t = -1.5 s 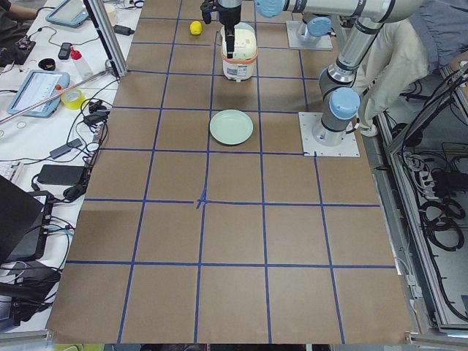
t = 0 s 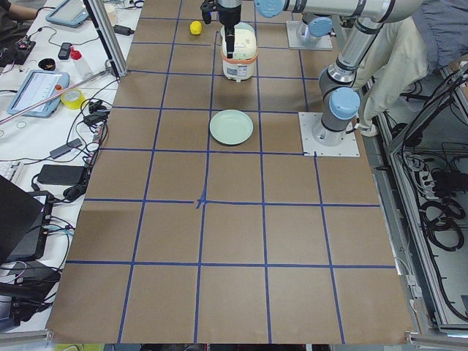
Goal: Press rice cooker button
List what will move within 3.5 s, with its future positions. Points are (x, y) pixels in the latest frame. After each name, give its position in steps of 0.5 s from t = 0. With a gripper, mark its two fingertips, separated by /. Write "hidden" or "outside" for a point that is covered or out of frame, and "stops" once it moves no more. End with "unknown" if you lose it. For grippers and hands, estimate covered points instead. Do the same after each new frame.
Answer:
right gripper: outside outside (239, 21)/(239, 20) (239, 31)/(239, 30) outside outside outside outside

